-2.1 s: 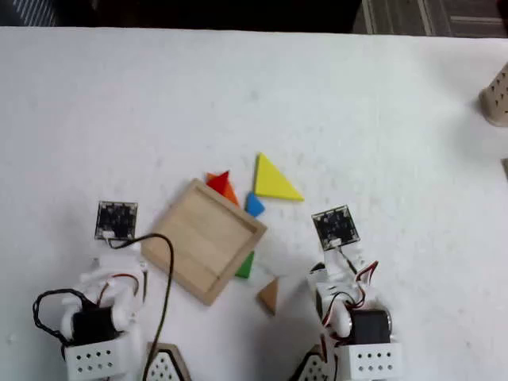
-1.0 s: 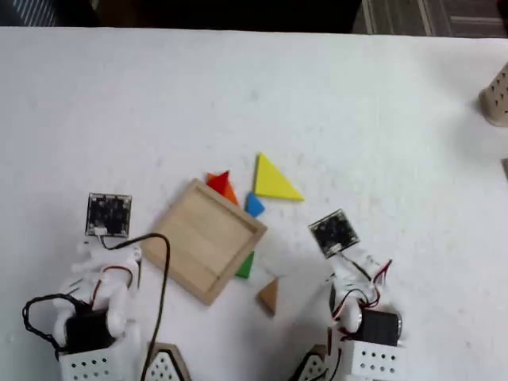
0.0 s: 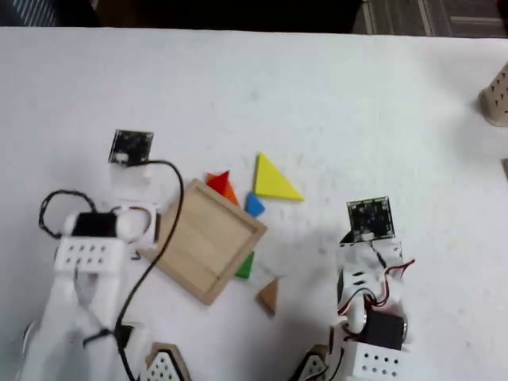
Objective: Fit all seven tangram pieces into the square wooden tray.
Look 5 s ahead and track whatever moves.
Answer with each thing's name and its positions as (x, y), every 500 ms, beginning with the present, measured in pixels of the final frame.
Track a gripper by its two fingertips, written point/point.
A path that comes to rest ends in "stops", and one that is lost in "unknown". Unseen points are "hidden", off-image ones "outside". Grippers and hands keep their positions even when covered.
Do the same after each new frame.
square wooden tray: (203, 241) (203, 241) (204, 240) (193, 198) (190, 203) (188, 200) (205, 200) (227, 201) (276, 221) (328, 236) (336, 233)
left gripper: (155, 212)/(132, 209) (179, 221)/(148, 217) (185, 225)/(161, 218) (171, 210)/(158, 206) (166, 211)/(152, 209) (164, 209)/(145, 208) (179, 207)/(161, 205) (197, 205)/(182, 200) (241, 216)/(228, 209) (290, 230)/(278, 221) (294, 241)/(280, 229)
right gripper: (343, 240)/(352, 237) (322, 247)/(331, 242) (317, 253)/(326, 248) (317, 253)/(326, 248) (317, 253)/(326, 248) (317, 253)/(326, 248) (323, 252)/(332, 247) (329, 251)/(338, 246) (351, 246)/(361, 242) (371, 243)/(381, 241) (369, 241)/(380, 239)

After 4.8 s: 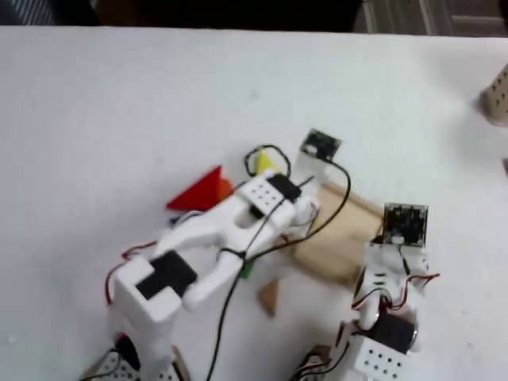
green square: (240, 260) hidden hidden (240, 260) hidden hidden hidden (223, 252) hidden hidden hidden
small brown triangle: (269, 296) (269, 296) (269, 296) hidden hidden hidden hidden (240, 233) hidden (240, 233) (240, 233)
left gripper: (303, 229)/(290, 218) (281, 259)/(266, 244) (269, 285)/(256, 268) (273, 307)/(263, 289) (268, 293)/(259, 277) (260, 275)/(250, 260) (253, 276)/(242, 263) (246, 278)/(235, 265) (232, 266)/(219, 254) (220, 243)/(205, 232) (196, 221)/(180, 214)
right gripper: (371, 242)/(382, 240) (366, 240)/(376, 238) (362, 239)/(373, 236) (361, 238)/(371, 236) (360, 238)/(371, 236) (359, 239)/(370, 236) (357, 240)/(367, 237) (354, 242)/(365, 238) (351, 242)/(361, 239) (349, 242)/(360, 239) (353, 242)/(366, 239)

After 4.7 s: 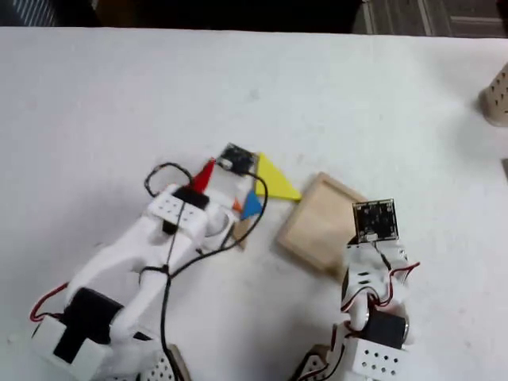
square wooden tray: (331, 228) (332, 230) (333, 232) (333, 232) (335, 231) (343, 230) (351, 228) (340, 228) (318, 230) (295, 232) (283, 232)
orange parallelogram: (225, 193) (225, 193) (225, 193) (225, 193) (225, 193) (225, 193) (225, 193) (223, 193) (220, 194) (216, 195) (213, 194)
large yellow triangle: (274, 181) (274, 181) (274, 181) (274, 181) (274, 181) (274, 181) (274, 181) (267, 179) (256, 176) (244, 173) (240, 172)
small blue triangle: (252, 206) (252, 206) (252, 206) (252, 206) (252, 206) (252, 206) (252, 206) (246, 207) (238, 211) (229, 214) (223, 215)
left gripper: (217, 233)/(202, 222) (182, 213)/(166, 208) (155, 197)/(138, 197) stops
right gripper: (349, 242)/(360, 239) (355, 241)/(370, 240) (359, 241)/(378, 242) (358, 245)/(378, 247) (359, 246)/(378, 249) (368, 237)/(385, 239) (377, 227)/(392, 230) (367, 223)/(382, 226) (344, 224)/(361, 225) (322, 224)/(339, 224) (309, 225)/(326, 224)

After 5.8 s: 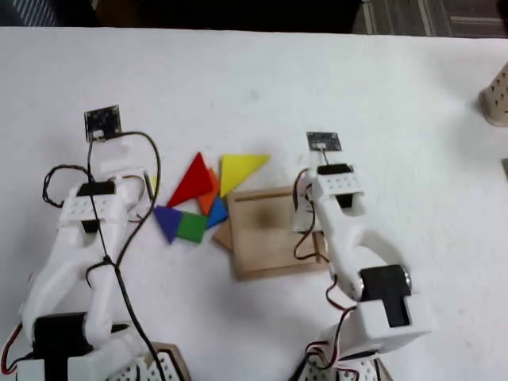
purple triangle: (168, 221) (163, 221) (163, 221) (163, 221) (163, 221) (163, 221) (163, 221) (162, 221) (162, 219) stops
left gripper: (154, 194)/(135, 195) (154, 194)/(135, 195) (154, 194)/(135, 195) (154, 194)/(135, 195) (154, 194)/(135, 195) (155, 196)/(135, 197) (172, 210)/(144, 213) (177, 211)/(146, 219) (178, 209)/(146, 221) (179, 207)/(145, 224) (176, 206)/(146, 218)
right gripper: (298, 226)/(315, 225) (292, 240)/(308, 234) (275, 268)/(288, 259) (259, 297)/(268, 285) (254, 280)/(264, 269) (286, 263)/(300, 255) (301, 258)/(315, 250) stops

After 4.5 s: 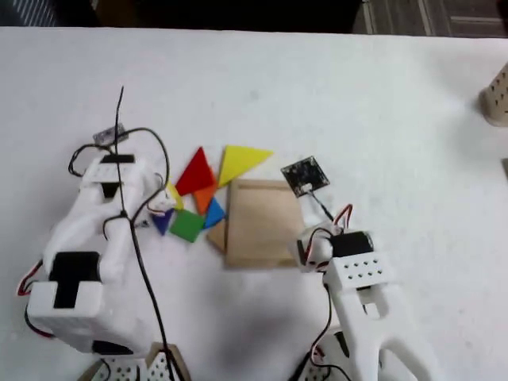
purple triangle: (161, 218) (159, 217) hidden hidden hidden hidden (270, 230) hidden hidden hidden hidden
left gripper: (179, 207)/(145, 224) (176, 206)/(146, 218) (187, 209)/(160, 217) (197, 212)/(173, 216) (275, 237)/(253, 226) (291, 239)/(264, 225) (248, 226)/(231, 216) (259, 232)/(244, 222) (271, 239)/(258, 228) (281, 244)/(269, 234) (283, 245)/(271, 235)
right gripper: (298, 259)/(314, 251) (298, 259)/(314, 251) (302, 258)/(317, 250) (306, 257)/(320, 249) (331, 247)/(347, 244) stops

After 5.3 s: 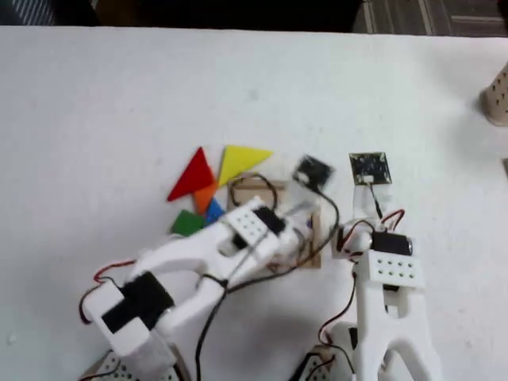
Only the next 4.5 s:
left gripper: (284, 246)/(273, 236) (289, 239)/(278, 229) (284, 219)/(272, 210) (235, 203)/(219, 196) (182, 180)/(161, 180) (176, 176)/(157, 179) stops
right gripper: (334, 246)/(351, 244) (340, 244)/(357, 243) (344, 243)/(362, 242) (327, 245)/(344, 242) (285, 245)/(300, 237) (281, 234)/(297, 227) (286, 222)/(302, 216) (287, 211)/(303, 206) (286, 211)/(302, 205) (282, 218)/(298, 211)

